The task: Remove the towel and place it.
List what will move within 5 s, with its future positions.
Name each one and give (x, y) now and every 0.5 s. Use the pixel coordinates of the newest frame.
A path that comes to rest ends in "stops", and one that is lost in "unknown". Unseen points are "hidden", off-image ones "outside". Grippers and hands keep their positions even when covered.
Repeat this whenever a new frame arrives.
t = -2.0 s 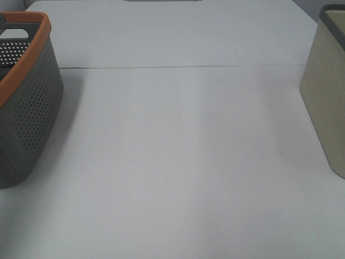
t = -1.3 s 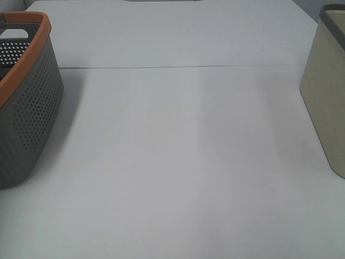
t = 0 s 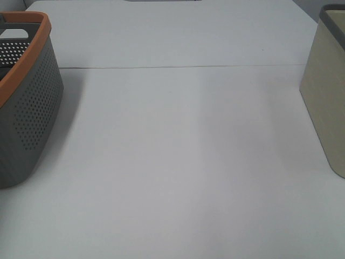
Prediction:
dark grey towel: (3, 73) (3, 73) (3, 72) (4, 70) (5, 65) (6, 61) (8, 53) (10, 38) (42, 21) (125, 29) (168, 44)

